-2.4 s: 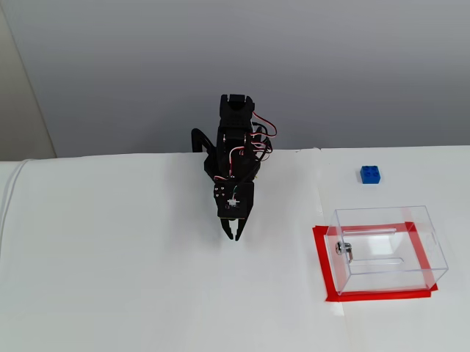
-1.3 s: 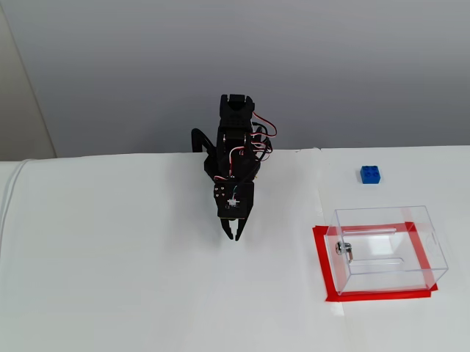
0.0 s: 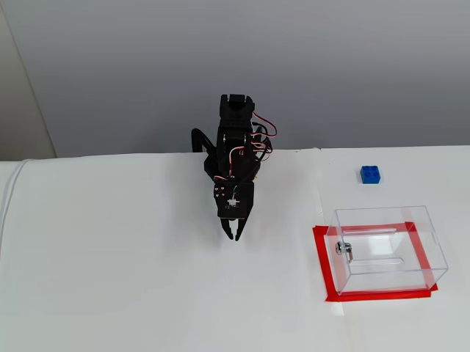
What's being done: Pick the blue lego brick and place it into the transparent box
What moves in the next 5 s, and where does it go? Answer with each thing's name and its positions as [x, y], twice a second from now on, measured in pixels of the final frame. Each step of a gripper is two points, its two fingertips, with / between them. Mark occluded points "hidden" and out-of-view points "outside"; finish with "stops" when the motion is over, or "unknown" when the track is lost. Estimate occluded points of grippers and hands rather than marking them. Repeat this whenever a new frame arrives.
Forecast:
black robot gripper: [232, 239]/[236, 241] [232, 239]/[236, 241] [232, 239]/[236, 241] [232, 239]/[236, 241] [232, 239]/[236, 241] [233, 238]/[238, 239] [236, 234]/[241, 235] [234, 234]/[238, 235] [217, 234]/[222, 235] [210, 232]/[215, 233] [240, 233]/[245, 234]

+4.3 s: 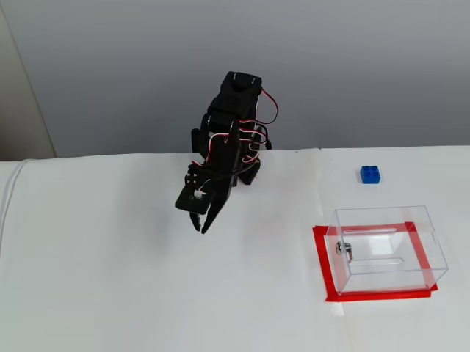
black robot gripper: [198, 231]/[203, 233] [228, 233]/[233, 234] [258, 234]/[263, 235] [304, 221]/[308, 219] [335, 196]/[339, 194] [355, 177]/[357, 175] [367, 174]/[369, 170] [378, 177]/[377, 167] [377, 178]/[376, 164] stops

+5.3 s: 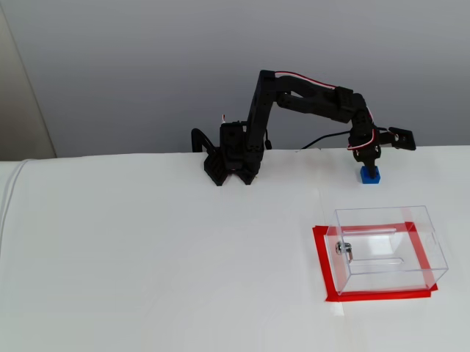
blue lego brick: [370, 175] [370, 175] [370, 175] [370, 175] [369, 176] [369, 176] [370, 176] [370, 175] [395, 156] [410, 142] [404, 155]
black robot gripper: [373, 179]/[372, 164] [371, 184]/[371, 167] [371, 185]/[371, 168] [371, 187]/[371, 170] [372, 188]/[372, 170] [374, 187]/[373, 170] [372, 187]/[372, 171] [369, 186]/[370, 171] [394, 168]/[393, 153] [409, 155]/[408, 138] [400, 170]/[402, 149]

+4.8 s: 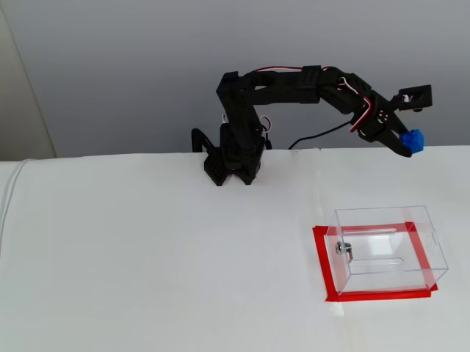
blue lego brick: [411, 142] [393, 175] [373, 201] [376, 215] [368, 241] [374, 260] [383, 263] stops
black robot gripper: [410, 156]/[410, 136] [386, 190]/[391, 169] [364, 214]/[375, 194] [367, 228]/[377, 207] [368, 234]/[379, 214] [368, 234]/[380, 215] [370, 217]/[379, 204] [363, 192]/[367, 189] [298, 195]/[304, 194] [256, 217]/[262, 218] [244, 235]/[249, 236]

